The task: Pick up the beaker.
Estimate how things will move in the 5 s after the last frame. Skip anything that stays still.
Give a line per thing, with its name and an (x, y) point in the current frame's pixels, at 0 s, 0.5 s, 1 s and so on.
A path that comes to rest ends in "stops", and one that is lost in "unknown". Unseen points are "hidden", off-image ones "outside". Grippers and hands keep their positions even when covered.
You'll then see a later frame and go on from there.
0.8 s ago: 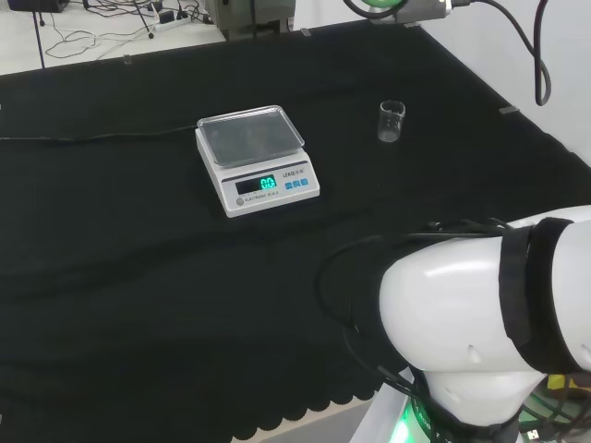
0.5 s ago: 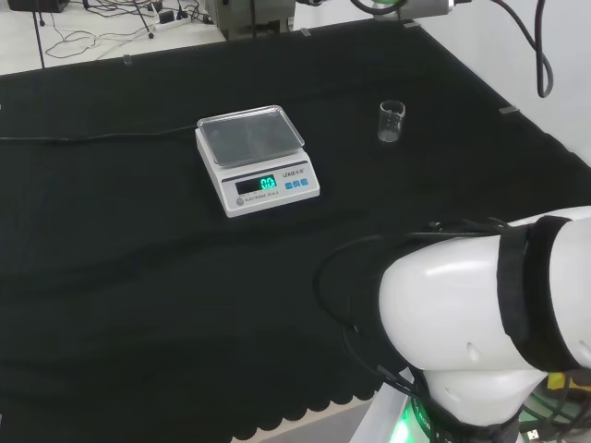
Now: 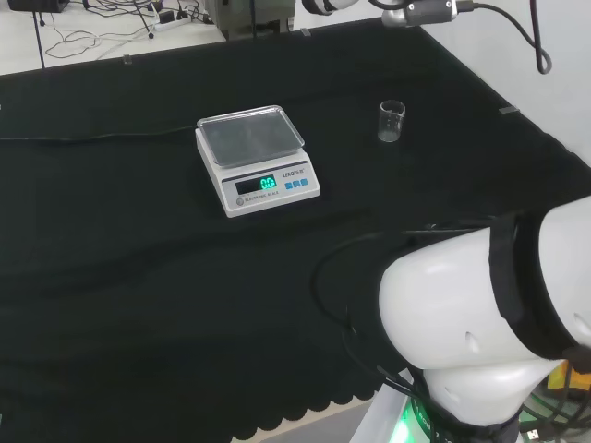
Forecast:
white and black robot hand: (306, 5) (318, 21) (328, 31) (340, 41) (357, 50) (362, 60) (367, 70) (363, 78) (375, 90) (377, 93) (379, 102)

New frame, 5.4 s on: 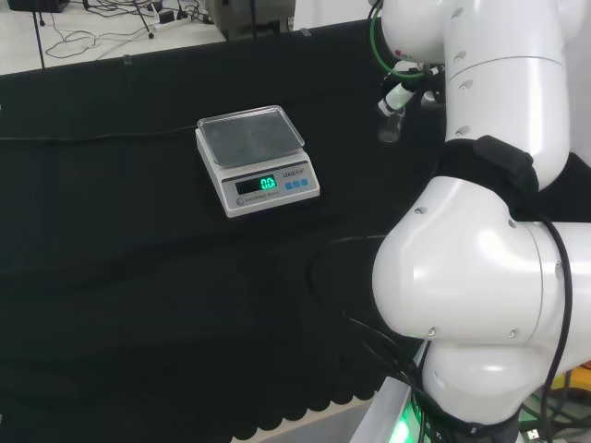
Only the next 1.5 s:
small clear glass beaker: (391, 121) (391, 122) (390, 121) (387, 95)
white and black robot hand: (381, 111) (387, 123) (389, 129) (387, 102)

